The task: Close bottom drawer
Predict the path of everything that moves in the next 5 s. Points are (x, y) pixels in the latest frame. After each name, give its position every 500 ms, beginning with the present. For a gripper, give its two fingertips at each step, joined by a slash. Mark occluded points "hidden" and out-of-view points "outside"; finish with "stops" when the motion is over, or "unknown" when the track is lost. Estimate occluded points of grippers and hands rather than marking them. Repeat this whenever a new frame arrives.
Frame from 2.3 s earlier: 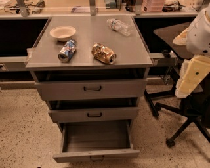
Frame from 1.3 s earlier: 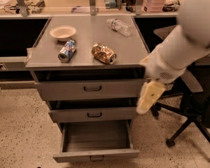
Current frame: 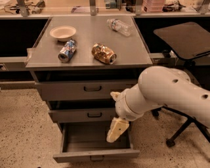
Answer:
robot gripper with yellow fingers: (111, 93)/(109, 141) (113, 101)/(109, 144) (113, 105)/(109, 147) (112, 110)/(109, 150) (110, 114)/(108, 152) (107, 119)/(108, 155) (107, 121)/(107, 156) (102, 133)/(104, 161) (100, 148)/(101, 163) (103, 156)/(104, 161) (105, 159)/(105, 160)

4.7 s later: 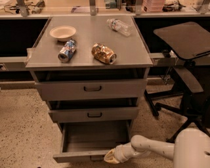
grey drawer with black handle: (96, 141) (96, 141) (96, 141) (96, 141) (96, 141) (96, 139) (96, 134) stops
robot gripper with yellow fingers: (104, 158)/(104, 160) (105, 159)/(105, 161) (106, 159)/(106, 161) (106, 159)/(106, 161) (107, 159)/(107, 161) (107, 155)/(108, 164) (109, 146)/(112, 167) (108, 147)/(111, 166) (108, 150)/(110, 162) (108, 153)/(108, 157) (107, 153)/(107, 155)

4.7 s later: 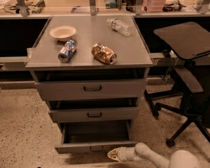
grey drawer with black handle: (96, 134) (96, 134) (96, 134) (96, 131) (95, 128) (95, 128) (95, 128) (95, 128) (95, 126) (95, 123) (95, 122)
robot gripper with yellow fingers: (108, 154)/(108, 156) (107, 153)/(107, 154) (106, 152)/(106, 153) (108, 145)/(107, 162) (110, 140)/(109, 167) (103, 147)/(105, 163) (100, 151)/(101, 158) (97, 150)/(97, 152) (95, 147)/(95, 148) (94, 144)/(94, 145) (94, 142)/(94, 144)

